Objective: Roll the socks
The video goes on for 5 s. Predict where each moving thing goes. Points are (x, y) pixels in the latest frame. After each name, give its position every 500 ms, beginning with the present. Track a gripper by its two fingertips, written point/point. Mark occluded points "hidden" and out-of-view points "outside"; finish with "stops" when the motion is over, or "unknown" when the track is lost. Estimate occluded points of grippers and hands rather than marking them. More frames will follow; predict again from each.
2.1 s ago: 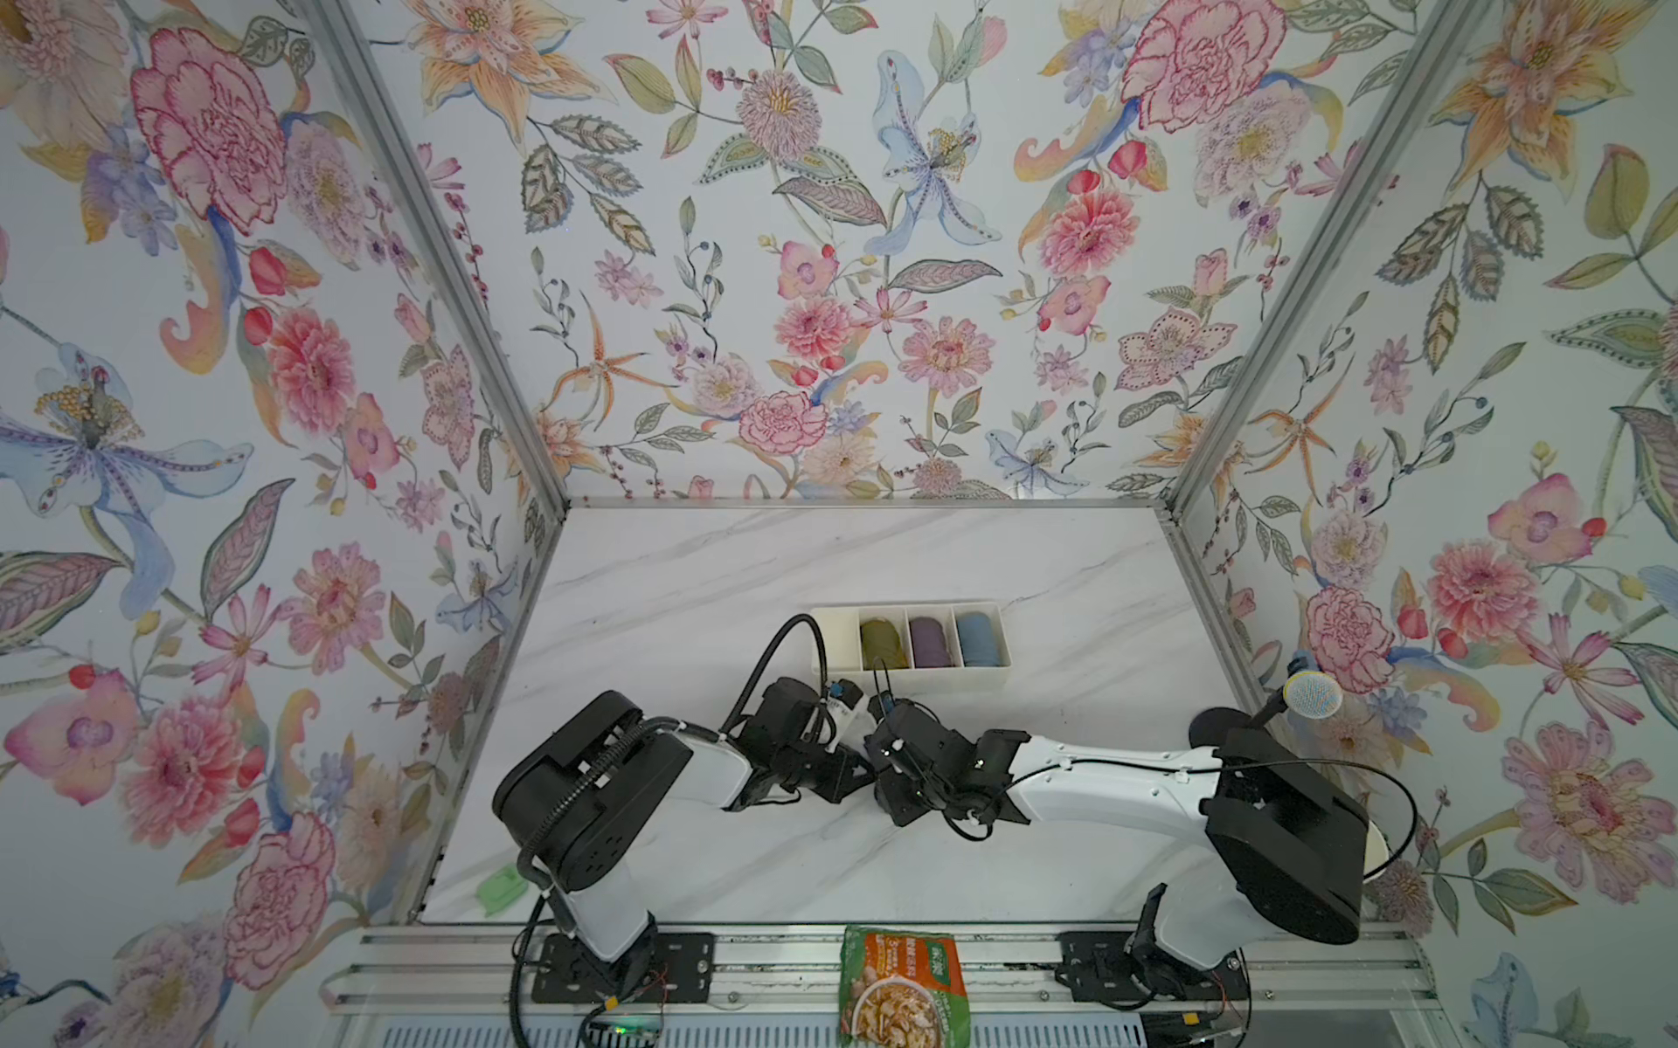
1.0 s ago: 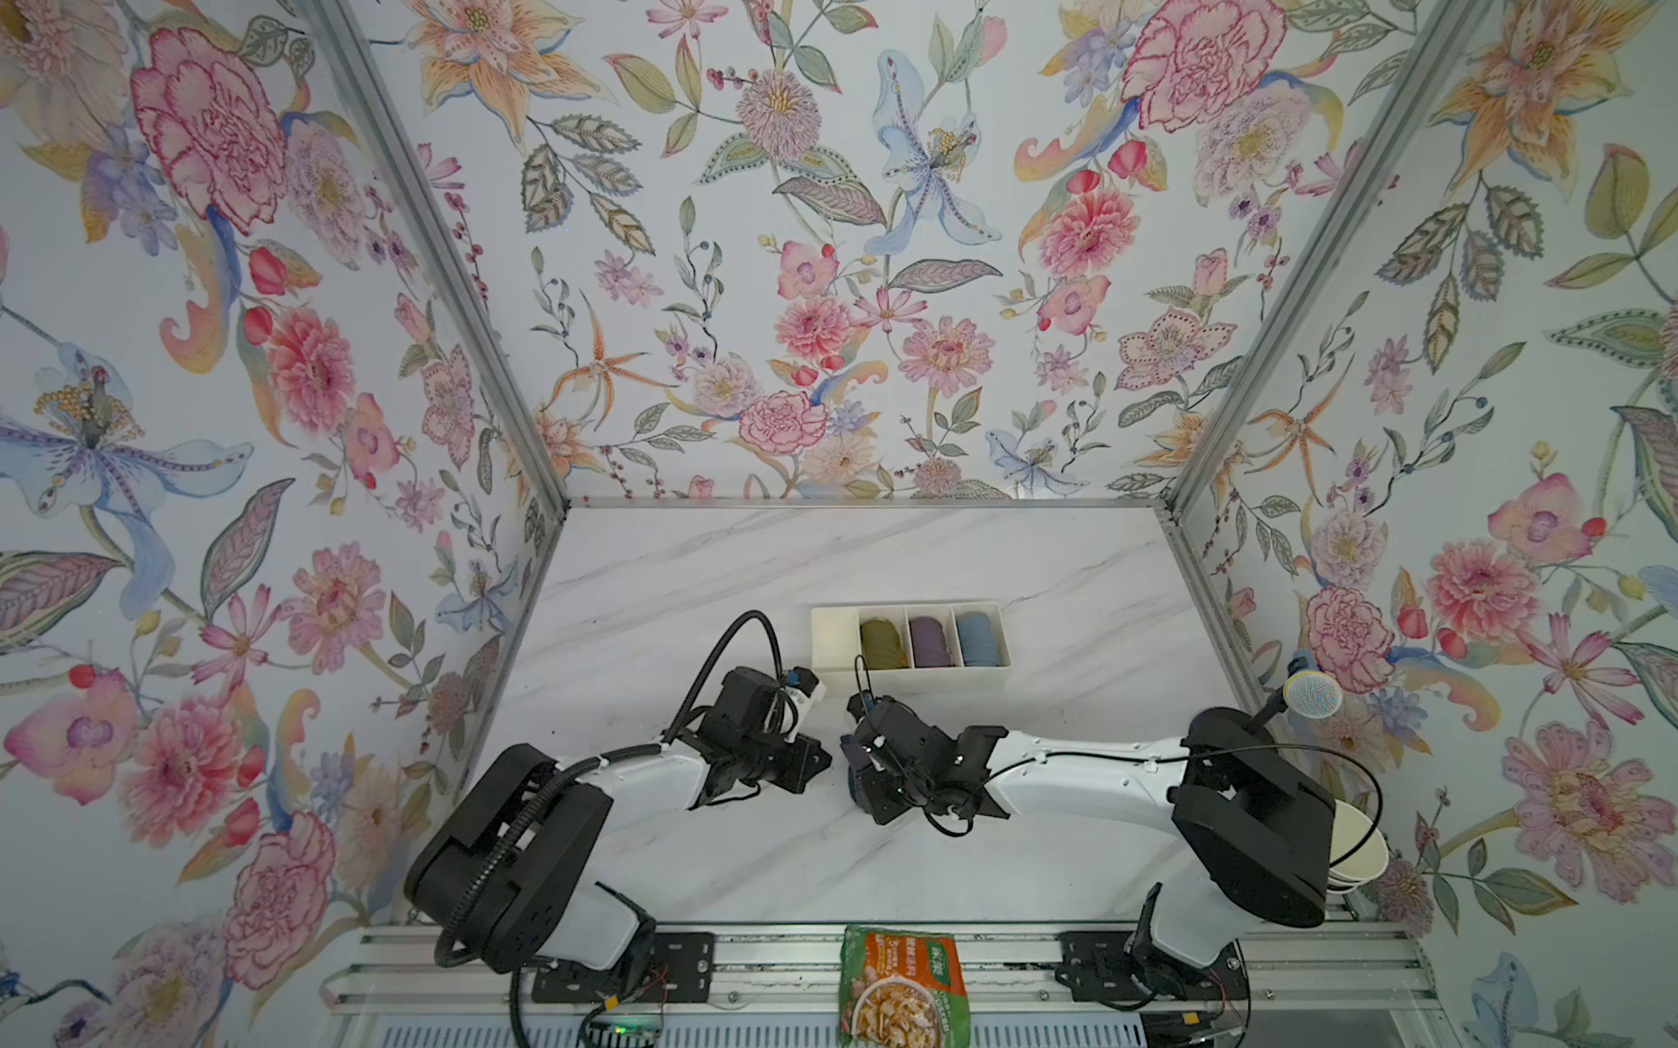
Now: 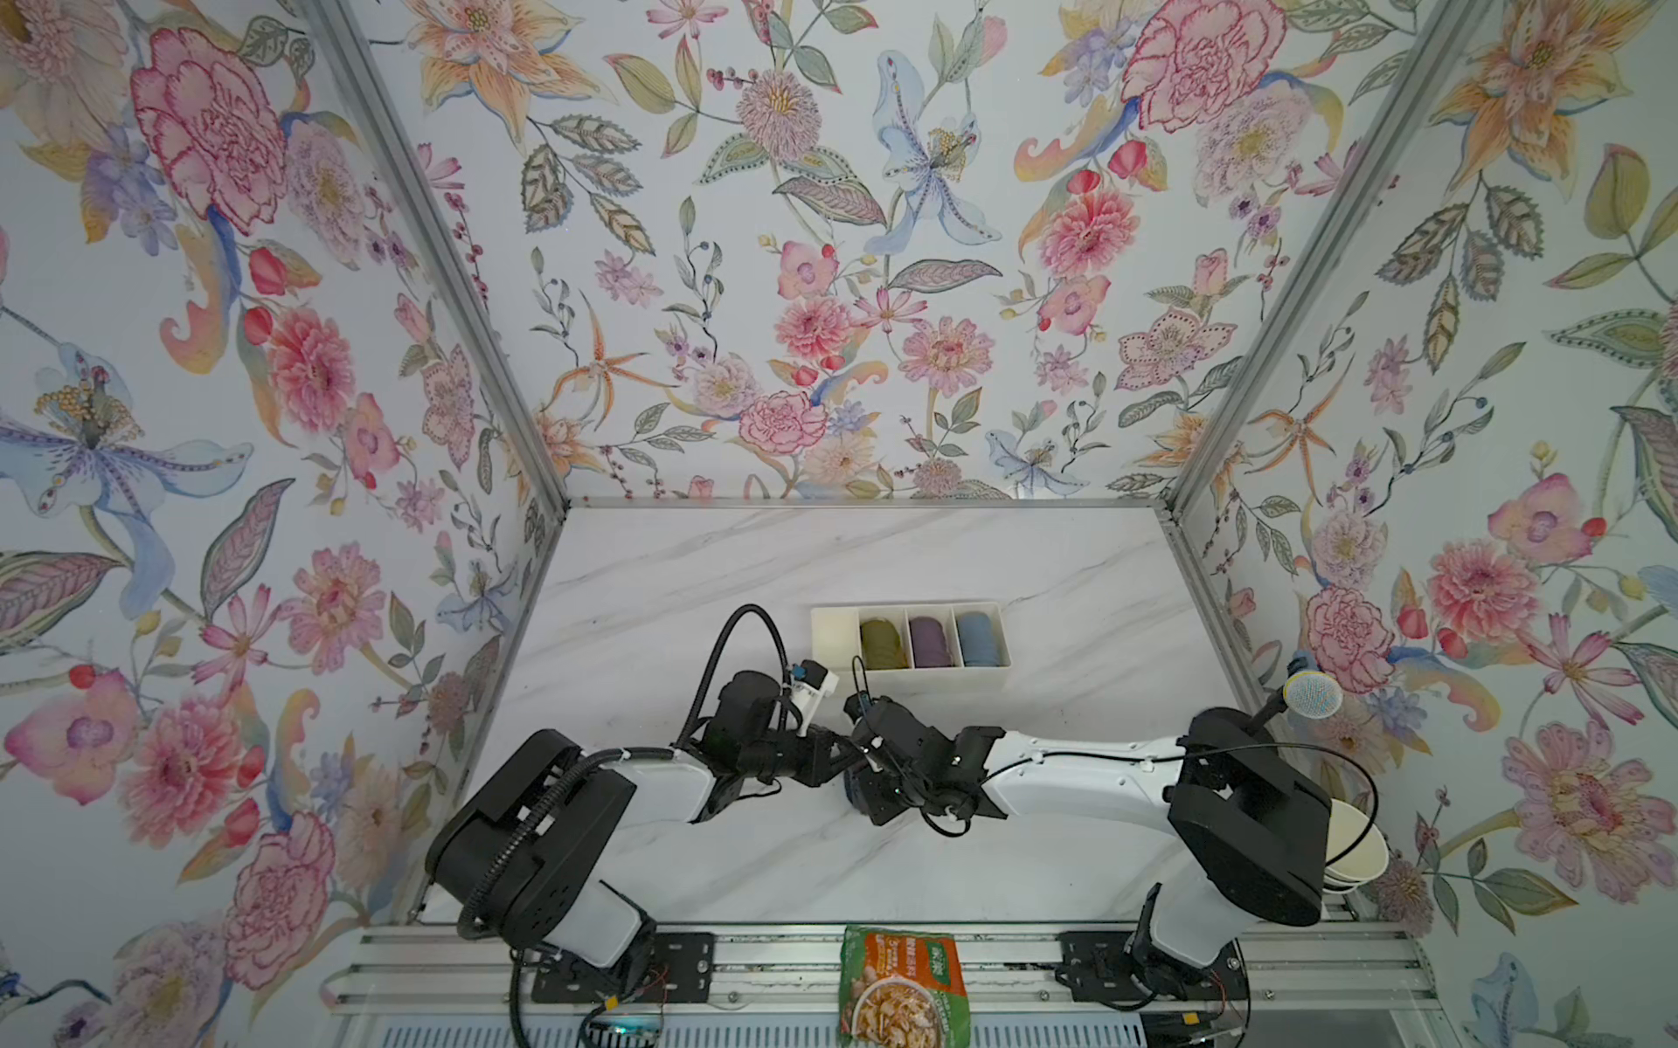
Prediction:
robot's right gripper: (856, 791)/(873, 780) (857, 792)/(875, 780) (855, 794)/(881, 778) (877, 783)/(899, 775) (875, 771)/(886, 768) (867, 787)/(875, 785) (852, 791)/(858, 788) (859, 793)/(875, 785) (874, 783)/(898, 778) (886, 793)/(909, 795) (877, 786)/(900, 793)

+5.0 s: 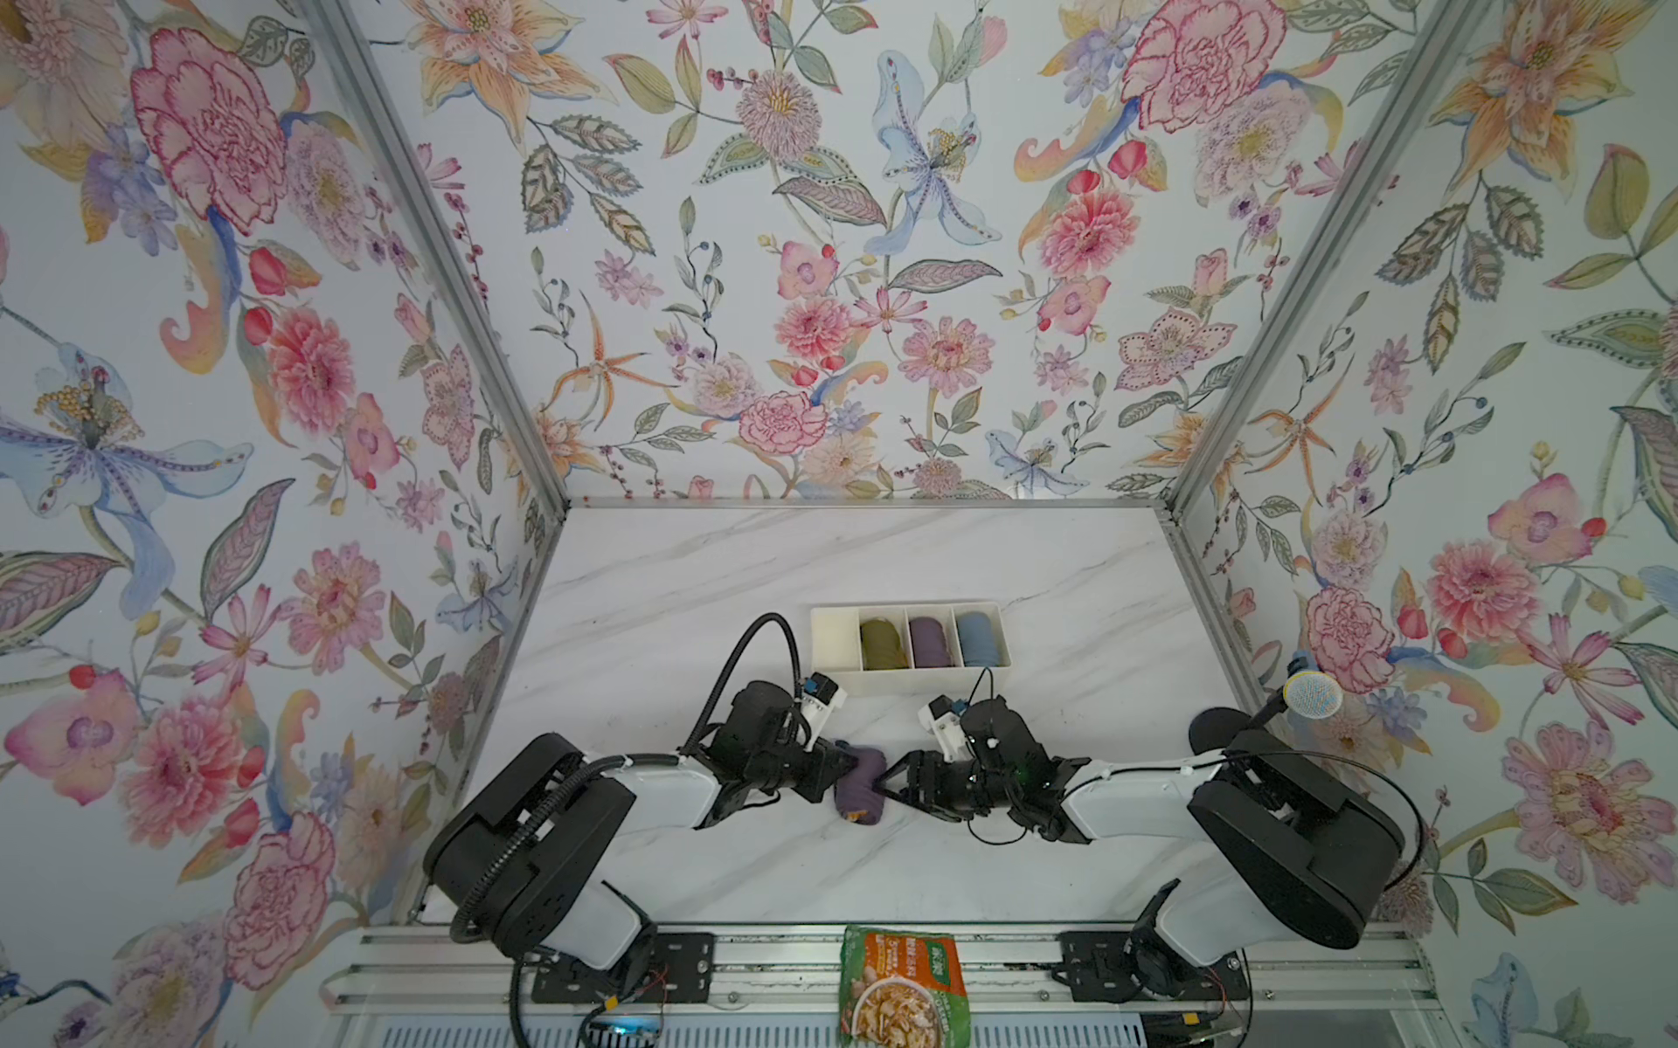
dark purple sock bundle: (860, 783) (860, 783) (860, 783) (854, 783) (851, 781) (849, 781) (848, 779) (855, 754) (867, 682) (858, 636) (837, 632)
robot's left gripper: (855, 765)/(855, 765) (855, 765)/(855, 765) (854, 766)/(855, 766) (855, 765)/(856, 765) (855, 765)/(855, 765) (854, 764)/(855, 765) (833, 747)/(836, 748) (808, 708)/(813, 710) (778, 692)/(783, 693) stops
robot's right gripper: (876, 786)/(899, 793) (857, 790)/(880, 798) (851, 784)/(874, 793) (840, 785)/(864, 792) (843, 787)/(861, 792) (847, 790)/(857, 792) (847, 787)/(857, 786) (862, 783)/(871, 780) (877, 711)/(887, 707) (854, 647)/(863, 644) (830, 642)/(838, 641)

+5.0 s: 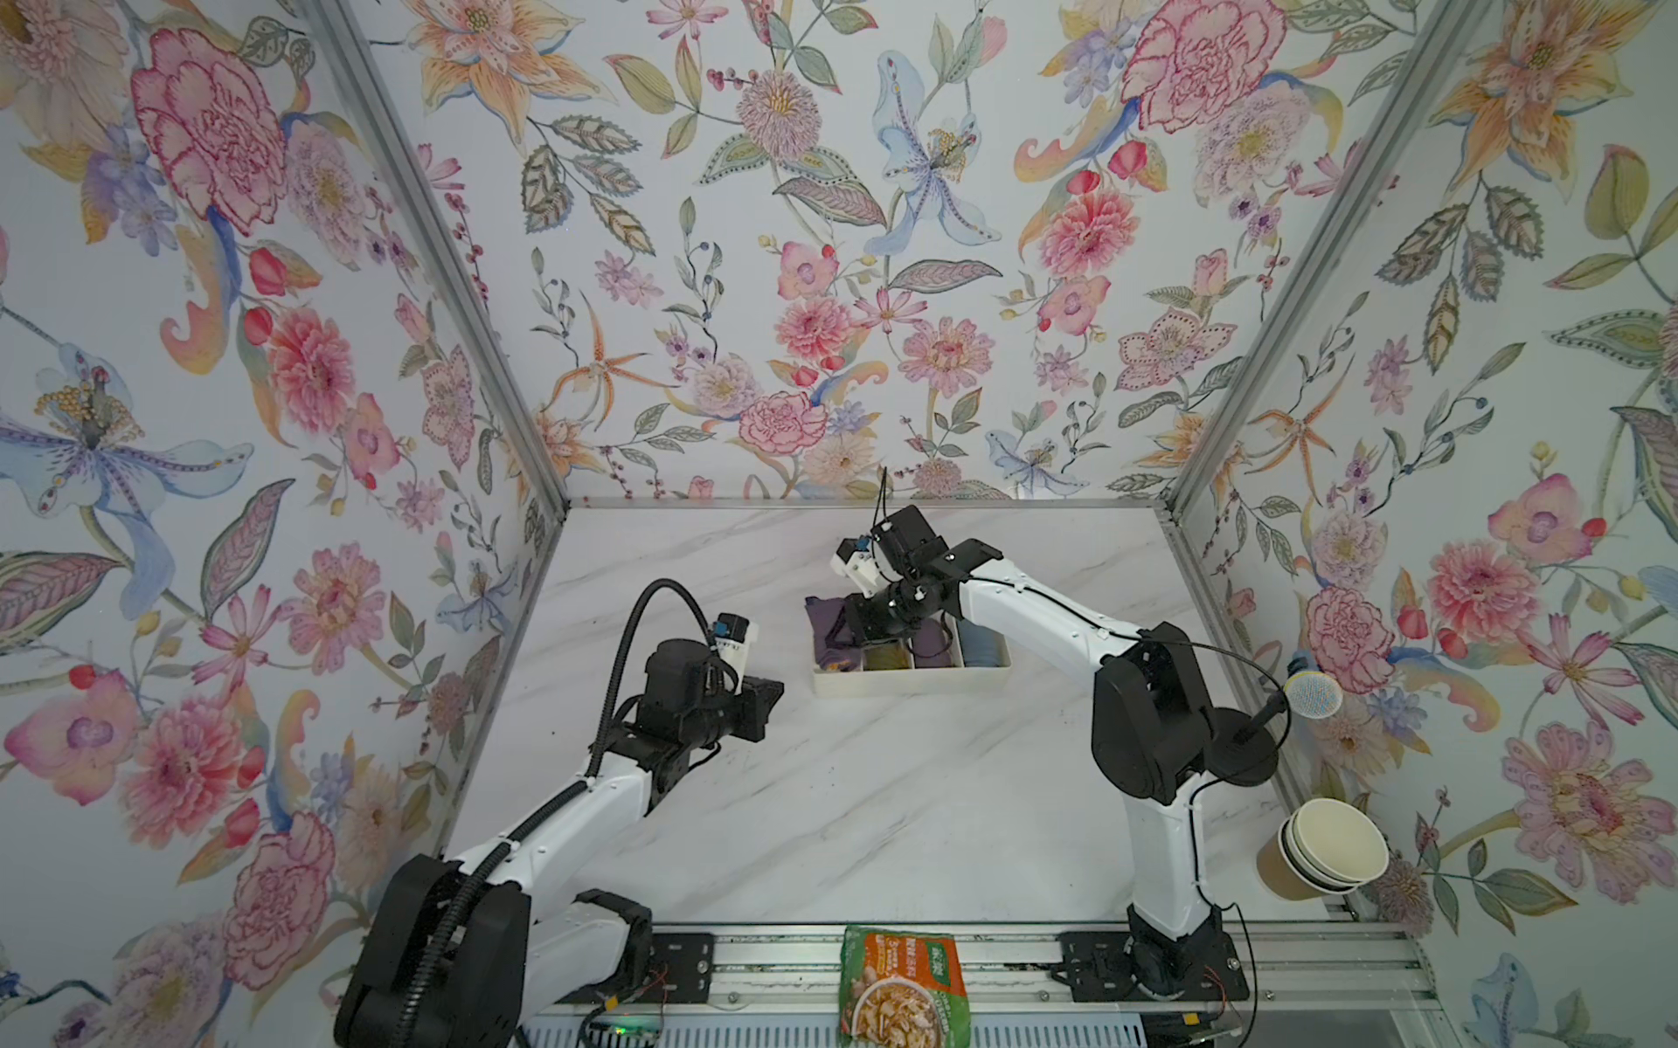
robot's left gripper: (776, 686)/(782, 687) (778, 689)/(783, 690) (778, 690)/(784, 691) (776, 692)/(783, 694) (769, 691)/(780, 693) (769, 690)/(779, 692) (765, 688)/(776, 690) (756, 683)/(771, 685) (709, 660)/(759, 665) (611, 644)/(682, 639) (605, 658)/(674, 655)
robot's right gripper: (831, 642)/(839, 641) (843, 643)/(852, 642) (843, 651)/(852, 649) (842, 657)/(851, 654) (834, 659)/(856, 652) (835, 655)/(862, 646) (832, 645)/(863, 634) (838, 619)/(871, 605) (1030, 604)/(1071, 607) (1103, 650)/(1147, 660) (1108, 644)/(1151, 655)

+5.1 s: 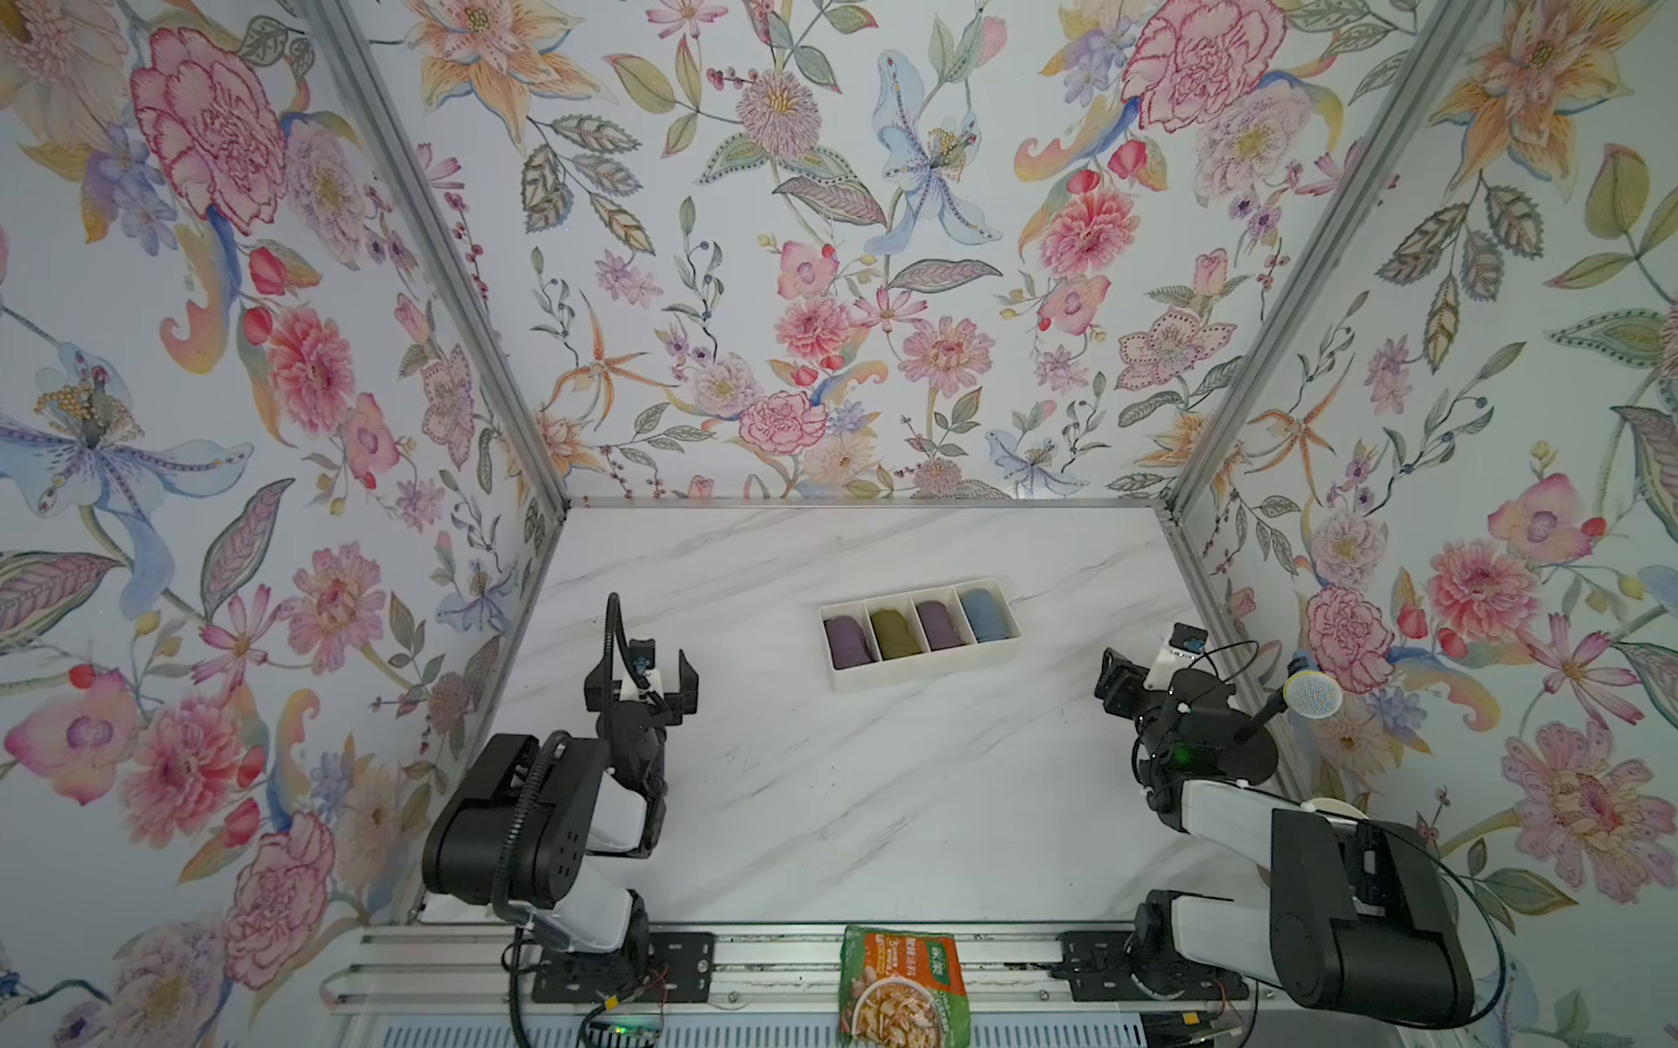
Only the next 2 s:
robot's right gripper: (1109, 646)/(1152, 657) (1108, 641)/(1153, 648) (1073, 636)/(1136, 635) stops

